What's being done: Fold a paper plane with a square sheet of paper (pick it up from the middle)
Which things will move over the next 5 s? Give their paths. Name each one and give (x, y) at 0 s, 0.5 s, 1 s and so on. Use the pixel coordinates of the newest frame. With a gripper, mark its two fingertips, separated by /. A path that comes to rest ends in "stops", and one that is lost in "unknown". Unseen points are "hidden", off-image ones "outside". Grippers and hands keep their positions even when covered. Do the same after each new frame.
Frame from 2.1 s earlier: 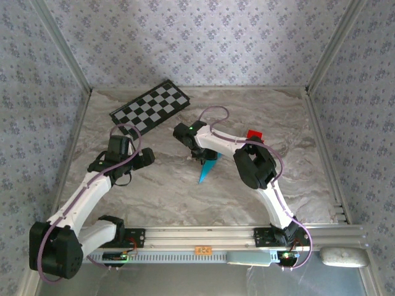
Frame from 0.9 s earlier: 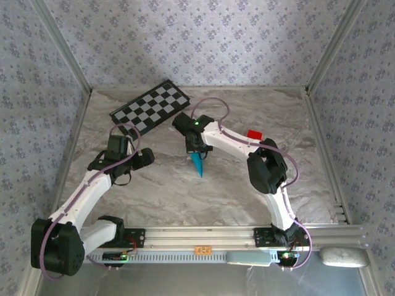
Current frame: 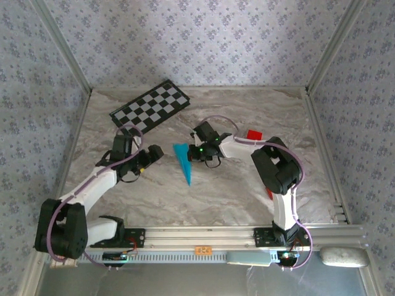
robot's left gripper: (148, 164)/(162, 154) (171, 162)/(181, 156) (178, 160)/(179, 159) (179, 158)/(179, 158) (180, 158)/(180, 158) (180, 158)/(180, 158) (180, 159)/(180, 159) (180, 160)/(180, 160) (180, 159)/(180, 159) (179, 156)/(179, 156) (174, 160)/(177, 158)
robot's right gripper: (189, 158)/(190, 158) (188, 155)/(189, 155) (187, 155)/(190, 156) (189, 156)/(195, 156) (187, 154)/(191, 155) (188, 156)/(193, 156) (190, 156)/(195, 156) (192, 157)/(198, 158) (191, 153)/(192, 153) (198, 157)/(198, 157) (200, 158)/(201, 158)

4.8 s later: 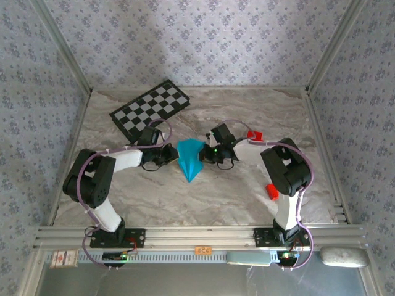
robot's left gripper: (177, 158)/(179, 157) (169, 154)/(174, 151) (171, 159)/(177, 156) (175, 164)/(181, 161) (176, 164)/(181, 162) (179, 164)/(183, 162) (184, 170)/(189, 168) (188, 170)/(196, 167) (187, 170)/(195, 168) (185, 169)/(194, 166) (185, 169)/(192, 167)

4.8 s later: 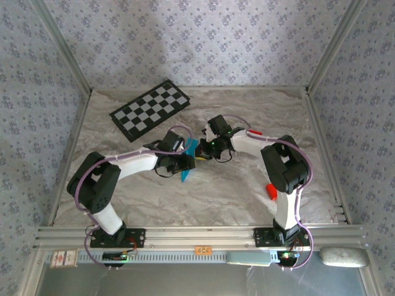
blue paper plane: (188, 157) (187, 157) (187, 157) (187, 157) (187, 157) (187, 157) (187, 158) (187, 158) (188, 159) (189, 156) (192, 138)
robot's left gripper: (185, 169)/(193, 166) (183, 168)/(192, 165) (182, 166)/(192, 163) (182, 169)/(193, 167) (182, 167)/(191, 166) (183, 169)/(193, 167) (183, 168)/(190, 166) (182, 167)/(186, 166) (186, 165)/(190, 165) (187, 165)/(187, 165) (191, 141)/(191, 141)
robot's right gripper: (196, 157)/(196, 157) (197, 157)/(197, 157) (197, 158)/(197, 158) (197, 158)/(197, 158) (197, 158)/(197, 158) (197, 157)/(197, 158) (197, 158)/(197, 158) (197, 158)/(197, 158) (197, 158)/(197, 158) (196, 156)/(200, 157) (219, 140)/(230, 143)

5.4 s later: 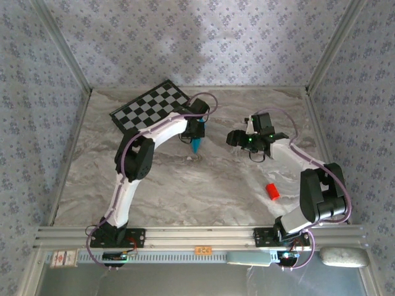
robot's left gripper: (195, 136)/(195, 136) (195, 135)/(197, 135) (194, 138)/(199, 138) (193, 138)/(201, 138) (192, 138)/(200, 138) (190, 128)/(200, 127) (142, 118)/(165, 113) (100, 152)/(122, 143) (104, 156)/(126, 151) (113, 148)/(134, 147) (111, 141)/(132, 138)
robot's right gripper: (229, 140)/(240, 144) (232, 140)/(243, 145) (232, 140)/(242, 144) (231, 140)/(242, 145) (231, 140)/(243, 145) (233, 140)/(244, 145) (248, 121)/(269, 126) (275, 144)/(296, 152) (268, 142)/(290, 146) (264, 142)/(285, 143) (266, 141)/(287, 142)

